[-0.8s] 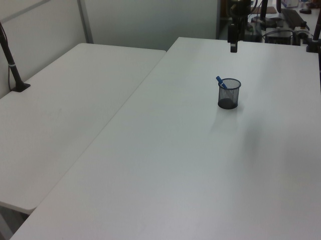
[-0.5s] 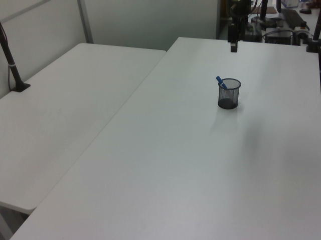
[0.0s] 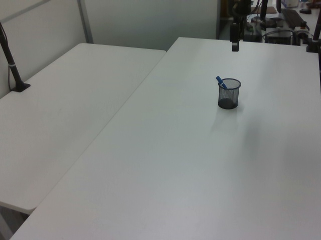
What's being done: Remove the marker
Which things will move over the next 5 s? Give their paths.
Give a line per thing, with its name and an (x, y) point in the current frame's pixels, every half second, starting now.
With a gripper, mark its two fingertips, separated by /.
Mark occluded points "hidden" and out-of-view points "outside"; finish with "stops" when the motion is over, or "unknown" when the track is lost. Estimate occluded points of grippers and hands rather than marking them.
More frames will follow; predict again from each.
blue and white marker: (226, 91) (226, 91) (226, 91) (227, 90) (228, 81) (229, 67) (228, 88) (218, 117) (215, 125) stops
gripper: (241, 40)/(236, 51) (231, 49)/(228, 60) (222, 73)/(220, 81) (219, 81)/(219, 83) (219, 75)/(219, 77) (224, 50)/(223, 52) (218, 73)/(217, 75) (210, 101)/(209, 104) (209, 93)/(203, 104) (224, 58)/(216, 70) (241, 33)/(232, 44)

